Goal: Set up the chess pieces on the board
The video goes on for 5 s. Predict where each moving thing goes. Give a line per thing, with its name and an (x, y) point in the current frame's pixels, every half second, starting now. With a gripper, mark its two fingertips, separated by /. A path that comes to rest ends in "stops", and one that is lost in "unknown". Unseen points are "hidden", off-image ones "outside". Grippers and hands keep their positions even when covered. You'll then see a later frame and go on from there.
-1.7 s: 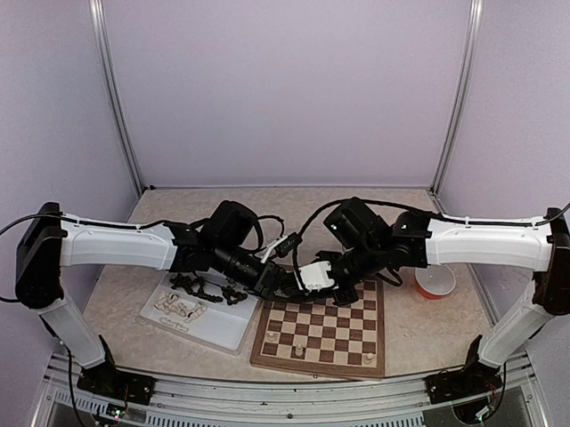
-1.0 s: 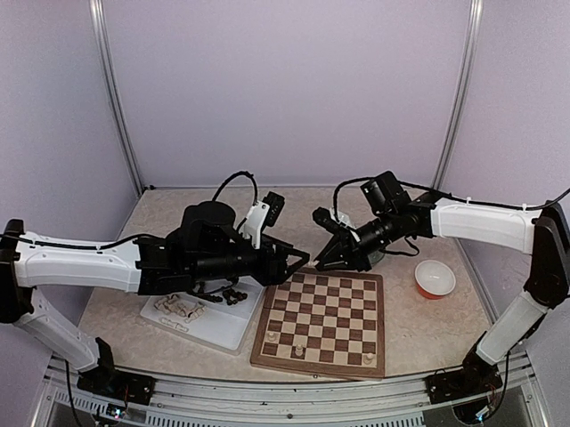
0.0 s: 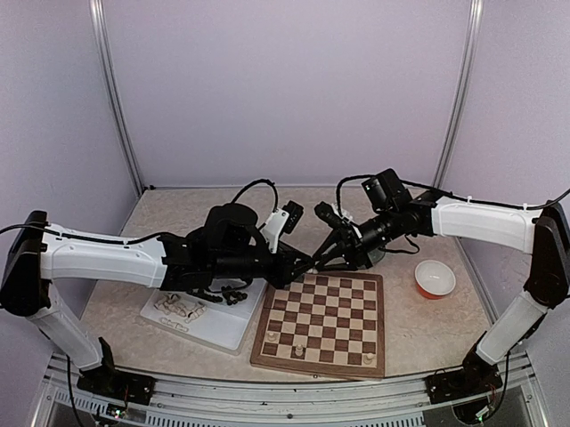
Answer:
white pawn: (314, 270) (306, 339) (305, 353) (305, 353) (305, 353) (304, 352) (303, 349) (308, 328) (272, 330) (250, 333) (250, 333)
robot's left gripper: (308, 259)/(314, 263) (285, 282)/(292, 287) (269, 287)/(282, 296) (235, 259)/(252, 264) (217, 251)/(235, 253) (217, 251)/(235, 253) (219, 255)/(237, 257) (229, 263)/(246, 266) (269, 281)/(282, 281) (260, 286)/(274, 288) (222, 307)/(233, 308)
robot's right gripper: (318, 267)/(316, 258) (344, 250)/(344, 237) (334, 301)/(331, 286) (320, 347)/(313, 328) (310, 357)/(304, 336) (308, 355)/(302, 338) (305, 352)/(301, 341) (310, 334)/(308, 325) (309, 306)/(308, 297) (311, 305)/(309, 295) (278, 304)/(276, 296)

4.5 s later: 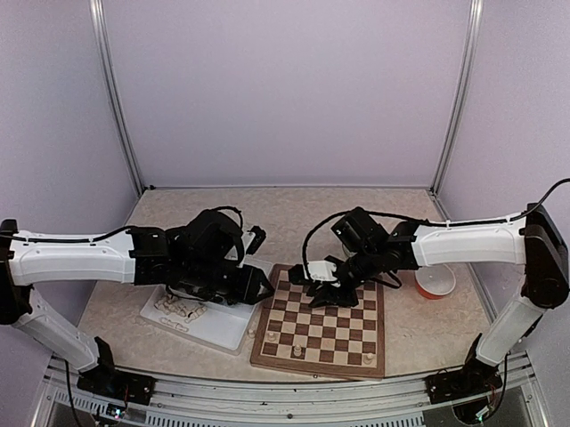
white pawn: (250, 333) (250, 333) (250, 333) (250, 333) hidden hidden hidden hidden hidden (287, 338) (287, 338)
robot's left gripper: (259, 289)/(273, 292) (221, 307)/(232, 308) (202, 301)/(218, 299) (196, 297)/(211, 293) (196, 296)/(211, 293) (196, 280)/(212, 276) (197, 280)/(213, 276) (196, 280)/(212, 276) (196, 281)/(213, 277) (190, 297)/(208, 294) (177, 312)/(195, 310)
robot's right gripper: (311, 305)/(310, 295) (275, 308)/(273, 300) (259, 334)/(257, 326) (252, 339)/(250, 330) (248, 336)/(248, 332) (250, 312)/(249, 308) (281, 330)/(280, 327) (284, 338)/(283, 335) (286, 344)/(283, 331) (291, 299)/(290, 286) (304, 298)/(302, 284)

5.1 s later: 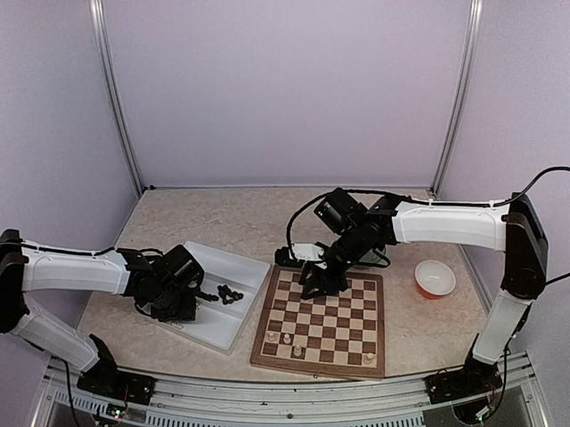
white pawn: hidden hidden hidden hidden (231, 298) (253, 298) (274, 298) (284, 283) (293, 267) (293, 259) (294, 255)
tall white chess piece: (191, 312) (199, 311) (217, 316) (221, 323) (204, 335) stops
robot's left gripper: (178, 315)/(194, 313) (187, 316)/(195, 317) (206, 324)/(212, 325) (215, 310)/(218, 310) (228, 306)/(230, 306) (253, 301)/(256, 302) (271, 305)/(273, 305) (272, 304)/(275, 303) (252, 274)/(263, 276) (281, 253)/(297, 262) (286, 252)/(294, 257)
robot's right gripper: (303, 298)/(302, 284) (302, 299)/(301, 285) (300, 298)/(298, 285) (271, 284)/(271, 275) (260, 293)/(260, 288) (271, 296)/(269, 288) (281, 301)/(273, 285) (277, 306)/(274, 301) (292, 282)/(291, 277) (291, 267)/(289, 264) (291, 269)/(289, 266)

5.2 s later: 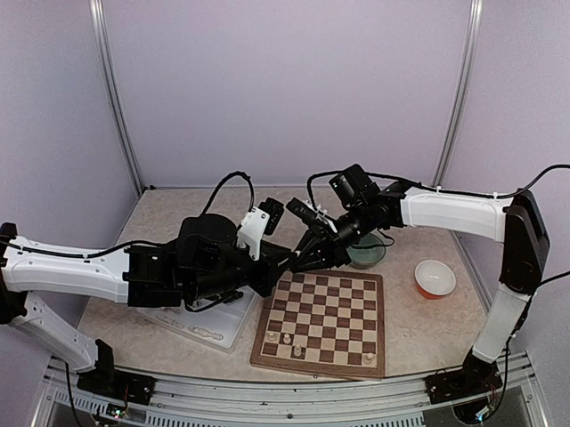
white pawn: (295, 254) (298, 248) (303, 289) (308, 328) (301, 338) stops
robot's left gripper: (289, 252)/(295, 256) (292, 247)/(296, 250) (294, 295)/(297, 298) (306, 324)/(308, 327) (302, 334)/(305, 337) (300, 336)/(302, 340) (302, 331)/(308, 341) (251, 273)/(265, 280) (179, 303)/(194, 304) (185, 297)/(200, 295) (182, 294)/(198, 291)
robot's right gripper: (291, 270)/(289, 266) (303, 270)/(298, 259) (351, 251)/(352, 241) (352, 250)/(354, 240) (352, 251)/(354, 240) (352, 251)/(354, 240) (352, 251)/(354, 240) (352, 252)/(353, 241) stops

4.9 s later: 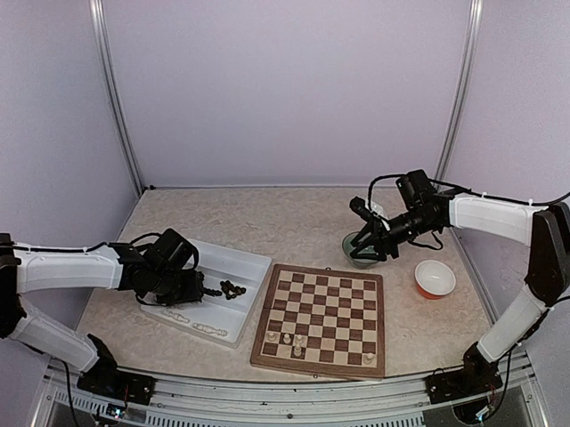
white pawn: hidden hidden hidden hidden (166, 302) (166, 302) hidden hidden (243, 259) (274, 243) (282, 245)
white pawn: hidden hidden hidden hidden hidden hidden hidden hidden (239, 259) (269, 243) (277, 245)
robot's left gripper: (186, 295)/(202, 292) (165, 308)/(180, 304) (175, 304)/(178, 303) (168, 301)/(183, 297) (156, 297)/(169, 292) (158, 301)/(168, 297) (167, 305)/(172, 304) (193, 271)/(199, 269) (239, 249)/(244, 248) (267, 231)/(272, 230) (276, 233)/(280, 232)
robot's right gripper: (352, 255)/(353, 245) (352, 258)/(352, 248) (352, 259)/(352, 248) (351, 260)/(352, 250) (351, 260)/(352, 250) (351, 260)/(352, 250) (351, 261)/(351, 251) (348, 262)/(348, 252) (315, 250)/(311, 244) (293, 260)/(284, 264) (292, 254)/(283, 260)

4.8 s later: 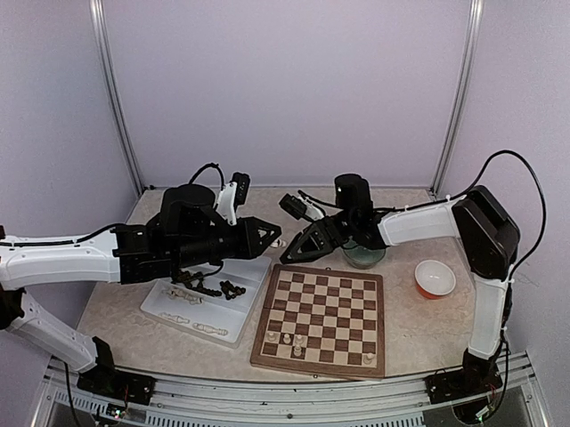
white pawn: (281, 244) (284, 248) (288, 248) (303, 237) (319, 234) hidden hidden hidden hidden hidden hidden
white pawn: (276, 244) (280, 248) (280, 250) (270, 249) (259, 247) (258, 249) (257, 250) (259, 254) (256, 254) (233, 249) (207, 247)
robot's left gripper: (274, 231)/(279, 231) (280, 235)/(284, 235) (282, 238)/(286, 238) (271, 236)/(275, 236) (258, 233)/(263, 233) (256, 236)/(261, 236) (256, 238)/(261, 238) (259, 242)/(263, 242) (259, 243)/(264, 244) (229, 239)/(234, 238) (203, 235)/(207, 234)
robot's right gripper: (292, 256)/(283, 261) (294, 253)/(285, 258) (293, 253)/(290, 254) (306, 239)/(304, 240) (325, 243)/(325, 241) (379, 303)/(378, 300) (373, 307)/(370, 297) (374, 306)/(372, 298) (373, 299)/(372, 296) (310, 298)/(308, 294) (280, 346)/(277, 343)

